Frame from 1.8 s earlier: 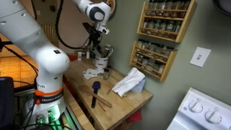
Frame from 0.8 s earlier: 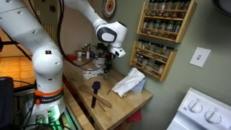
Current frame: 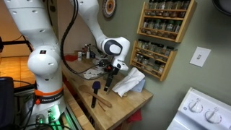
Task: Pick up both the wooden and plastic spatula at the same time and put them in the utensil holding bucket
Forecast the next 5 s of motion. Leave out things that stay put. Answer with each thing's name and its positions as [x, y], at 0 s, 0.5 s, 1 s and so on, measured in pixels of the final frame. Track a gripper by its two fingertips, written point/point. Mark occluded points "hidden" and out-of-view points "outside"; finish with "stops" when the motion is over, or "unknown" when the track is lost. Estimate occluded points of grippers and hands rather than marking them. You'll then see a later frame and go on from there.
wooden spatula: [95, 96] [95, 96] [95, 96] [95, 96] [95, 96] [95, 96] [98, 95] [100, 94] stops
gripper: [106, 91]/[107, 86] [99, 98]/[103, 93] [100, 97]/[105, 92] [100, 101]/[105, 95] [98, 102]/[104, 96] [100, 102]/[102, 99] [102, 102]/[104, 100] [102, 95]/[105, 94] [105, 97]/[108, 97] [103, 100]/[106, 100] [99, 99]/[106, 99]

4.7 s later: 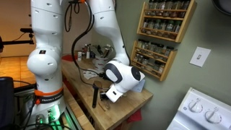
wooden spatula: [102, 94] [101, 95] [101, 95] [101, 95] [101, 95] [101, 95] [101, 95] [101, 95] [104, 94] [108, 92] [107, 90]
blue plastic spatula with black handle: [96, 95] [96, 95] [96, 95] [96, 95] [96, 95] [96, 95] [96, 95] [96, 95] [100, 94] [105, 92] [106, 91]
gripper: [101, 100]/[105, 100] [99, 98]/[107, 98] [96, 93]/[107, 93] [97, 91]/[107, 90] [94, 90]/[104, 88] [94, 89]/[103, 86] [94, 89]/[103, 87] [94, 90]/[103, 88] [97, 90]/[103, 89] [98, 89]/[104, 87] [101, 90]/[108, 88]

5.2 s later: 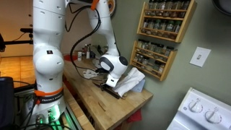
wooden spatula: [107, 89] [107, 87] [103, 82] [102, 74] [102, 69] [101, 64] [99, 55] [100, 50] [102, 49] [103, 48] [102, 44]
blue plastic spatula with black handle: [106, 90] [106, 88] [101, 81] [100, 72] [100, 68] [99, 63] [97, 54] [98, 50] [100, 49] [101, 49] [101, 46]
gripper: [102, 90]/[107, 89] [104, 89]/[106, 89] [99, 83]/[101, 83] [98, 73]/[99, 73] [99, 70]/[100, 70] [97, 65]/[99, 64] [95, 56]/[96, 56] [96, 51]/[97, 51] [99, 50]/[101, 50] [100, 51]/[101, 50] [100, 48]/[101, 48]

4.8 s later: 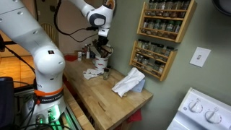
wooden spatula: [103, 47] [100, 40] [99, 40] [102, 42] [103, 44] [102, 45] [103, 48] [103, 50] stops
blue plastic spatula with black handle: [101, 49] [100, 43] [101, 42] [104, 44] [105, 44] [104, 44] [102, 47] [101, 50] stops
gripper: [100, 50]/[102, 50] [100, 46]/[101, 46] [100, 45]/[101, 45] [104, 46]/[105, 46] [106, 47]/[107, 47] [104, 47]/[105, 47] [103, 48]/[105, 47] [103, 47]/[104, 46] [102, 44]/[106, 43] [98, 36]/[103, 35] [98, 31]/[101, 30]

